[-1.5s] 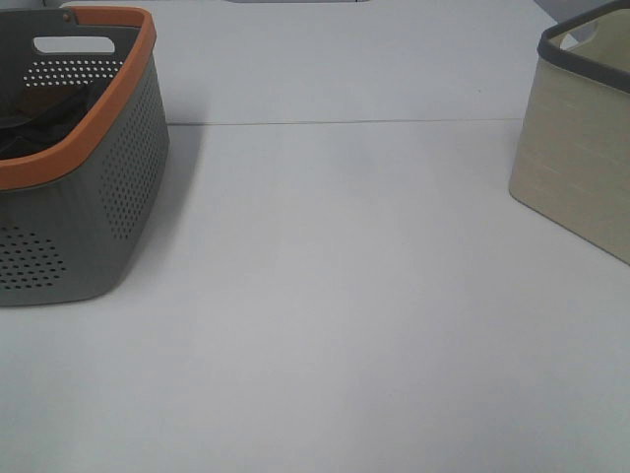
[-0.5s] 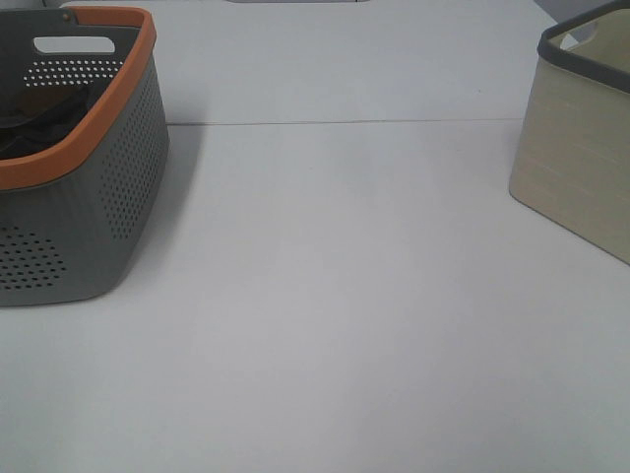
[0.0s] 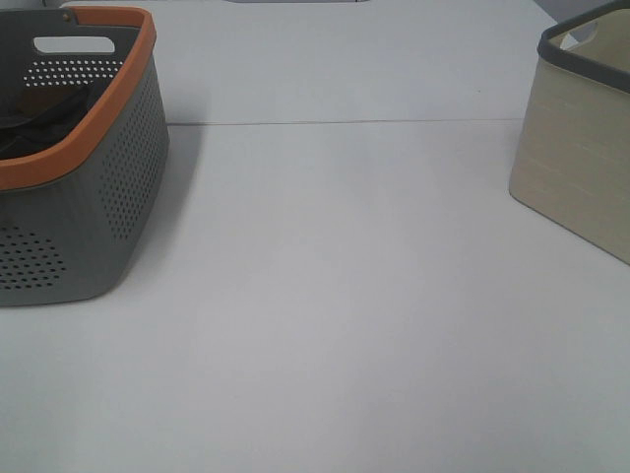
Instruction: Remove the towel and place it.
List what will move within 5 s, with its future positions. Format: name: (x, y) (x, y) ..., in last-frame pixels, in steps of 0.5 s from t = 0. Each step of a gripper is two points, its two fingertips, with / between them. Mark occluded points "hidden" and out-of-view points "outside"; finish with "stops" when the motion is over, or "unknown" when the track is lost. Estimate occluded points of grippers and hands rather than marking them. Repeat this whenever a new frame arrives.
left gripper: outside outside outside outside outside outside outside outside (0, 163)/(28, 158) (4, 178)/(33, 173) (4, 179)/(22, 176)

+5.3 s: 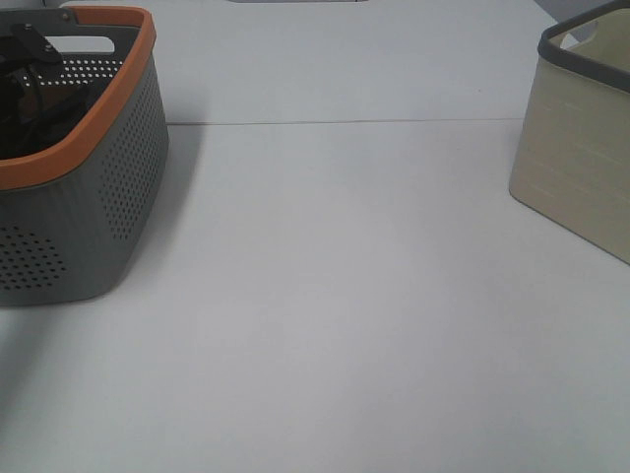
dark navy towel: (44, 126) (44, 126) (44, 126) (42, 125) (36, 114) (30, 95) (51, 72) (74, 49) (243, 76) (307, 99) (294, 108)
left gripper: (3, 173)/(18, 171) (4, 173)/(20, 171) (10, 176)/(22, 175) (7, 151)/(14, 150) outside outside outside outside outside outside outside
right gripper: outside outside outside outside outside outside outside outside outside (562, 119)/(564, 115) (510, 119)/(512, 114)

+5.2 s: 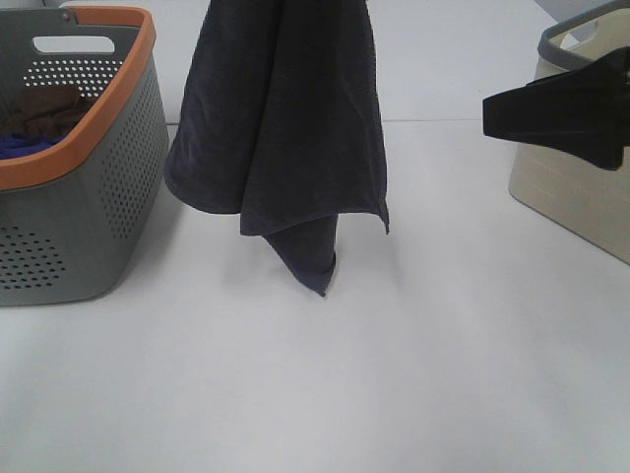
dark navy towel: (283, 110) (302, 117) (311, 119) (312, 119) (308, 122) (314, 127) (315, 105) (321, 71) (329, 57) (331, 87) (333, 88)
right gripper: (483, 118)/(486, 113) (431, 162)/(439, 154) (395, 199)/(405, 189) (381, 224)/(389, 214) (395, 225)/(400, 218) (462, 157)/(466, 157) (478, 69)/(483, 72) outside outside outside (416, 67)/(422, 71)

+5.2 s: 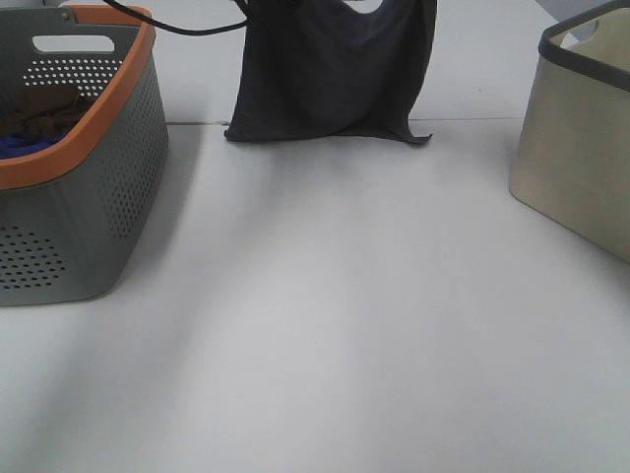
dark navy towel: (333, 71) (337, 38) (338, 43) (340, 92) (349, 132) (362, 156) (362, 167) (357, 186) (352, 215) (348, 243) (340, 265)
beige bin with grey rim: (589, 132) (589, 132) (589, 132) (589, 132) (589, 132) (591, 134) (582, 136) (577, 137) stops
left gripper: (290, 10)/(297, 7) outside outside (279, 64)/(286, 62) (277, 132)/(285, 129) (264, 174)/(272, 173) (254, 180)/(263, 180) (241, 202)/(250, 202) (222, 244)/(232, 245) (204, 286)/(214, 288) (187, 308)/(210, 317)
right gripper: outside outside outside (436, 77)/(442, 81) (451, 98)/(457, 101) (471, 125)/(478, 128) (472, 141)/(479, 143) (482, 179)/(489, 181) (503, 235)/(511, 236) (525, 290)/(532, 291) (530, 327)/(559, 322)

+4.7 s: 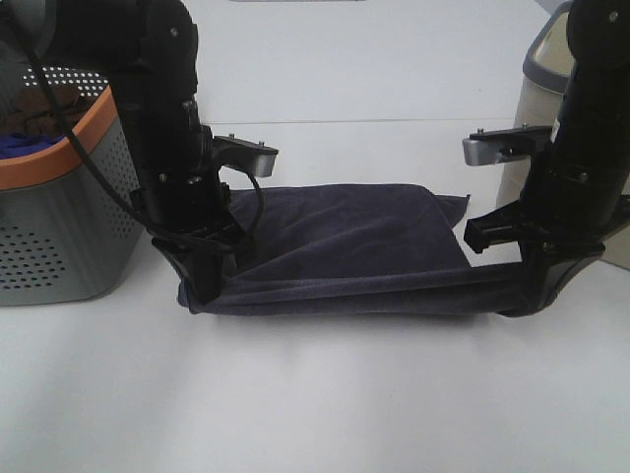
dark navy towel: (346, 252) (337, 271) (327, 290) stops
left gripper: (198, 301)/(208, 303) (181, 312)/(211, 324) (164, 323)/(214, 346) (147, 235)/(210, 258) (61, 129)/(124, 146) outside outside outside outside outside outside
right gripper: (532, 308)/(539, 309) (529, 336)/(569, 329) (527, 364)/(600, 348) (554, 273)/(622, 257) (602, 182)/(628, 170) outside outside outside outside outside outside

